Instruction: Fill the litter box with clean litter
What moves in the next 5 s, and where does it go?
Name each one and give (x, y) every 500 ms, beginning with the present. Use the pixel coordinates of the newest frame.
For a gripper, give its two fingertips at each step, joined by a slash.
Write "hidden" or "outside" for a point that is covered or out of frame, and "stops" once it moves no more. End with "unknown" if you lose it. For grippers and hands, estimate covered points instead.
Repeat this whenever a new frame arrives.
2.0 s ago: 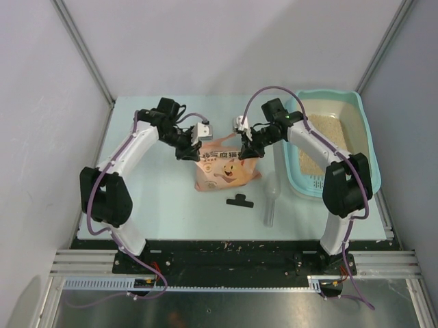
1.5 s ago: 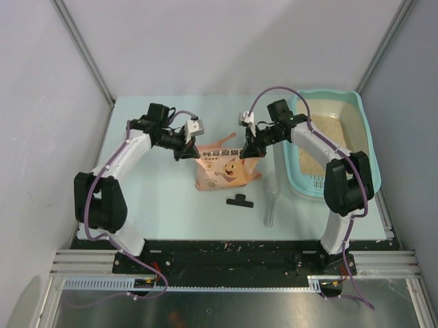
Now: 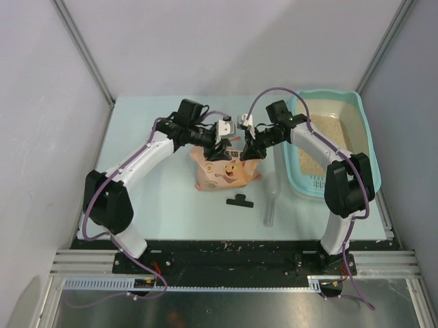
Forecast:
black bag clip: (240, 202) (240, 202) (240, 202) (240, 202) (240, 202) (240, 202) (240, 202) (240, 202) (240, 201) (247, 192) (256, 167)
robot's left gripper: (231, 146)/(231, 158) (232, 153)/(233, 159) (232, 158)/(232, 158) (229, 155)/(230, 159) (241, 154)/(241, 157) (241, 152)/(241, 152) (241, 152)/(241, 152) (241, 151)/(241, 151) (239, 150)/(239, 150) (240, 150)/(240, 150) (240, 154)/(240, 154)
robot's right gripper: (240, 159)/(240, 159) (240, 159)/(240, 159) (245, 159)/(245, 156) (245, 158)/(245, 158) (245, 158)/(245, 158) (258, 149)/(260, 142) (247, 198)/(248, 192) (241, 197)/(245, 193) (239, 197)/(242, 194) (249, 188)/(249, 188) (258, 165)/(258, 165)

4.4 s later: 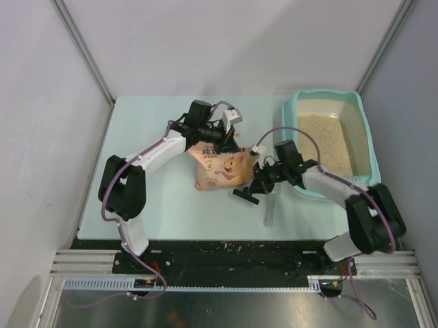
black bag clip: (246, 195) (255, 168) (259, 158) (256, 154) (255, 152) (255, 152) (255, 151) (255, 151) (260, 148) (263, 145) (265, 145)
robot's right gripper: (247, 192)/(247, 192) (257, 166)/(257, 166) (260, 156)/(260, 156) (255, 151)/(255, 151) (263, 142)/(269, 130) (262, 154)/(263, 144) (257, 152)/(258, 144) (254, 152)/(255, 146) (260, 147)/(260, 145) (267, 143)/(267, 139) (266, 143)/(266, 140)

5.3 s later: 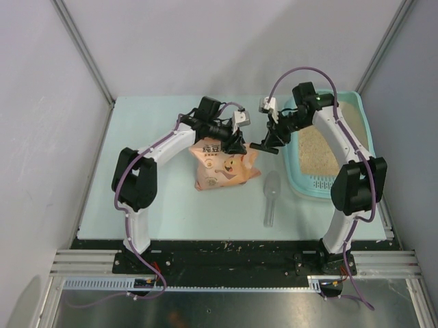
black bag clip: (264, 147) (257, 148) (256, 149) (255, 148) (255, 149) (263, 141) (262, 144) (262, 143) (263, 139) (264, 140) (262, 143)
robot's right gripper: (264, 146)/(264, 143) (257, 146)/(257, 143) (258, 148)/(260, 139) (258, 153)/(260, 142) (257, 149)/(257, 148) (267, 138)/(267, 137) (263, 143)/(263, 142) (263, 143)/(263, 142) (265, 136)/(265, 135) (266, 140)/(266, 139) (263, 143)/(263, 142)

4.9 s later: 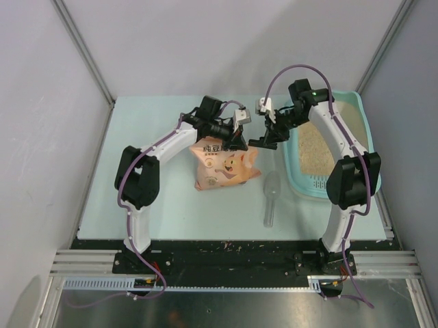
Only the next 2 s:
black bag clip: (263, 143) (259, 145) (250, 149) (242, 152) (240, 150)
robot's left gripper: (248, 149)/(248, 149) (233, 145)/(234, 151) (229, 152)/(229, 152) (225, 151)/(225, 154) (220, 149)/(222, 154)
robot's right gripper: (264, 142)/(264, 142) (260, 144)/(260, 143) (251, 148)/(250, 147) (243, 150)/(243, 149) (242, 153)/(241, 149)

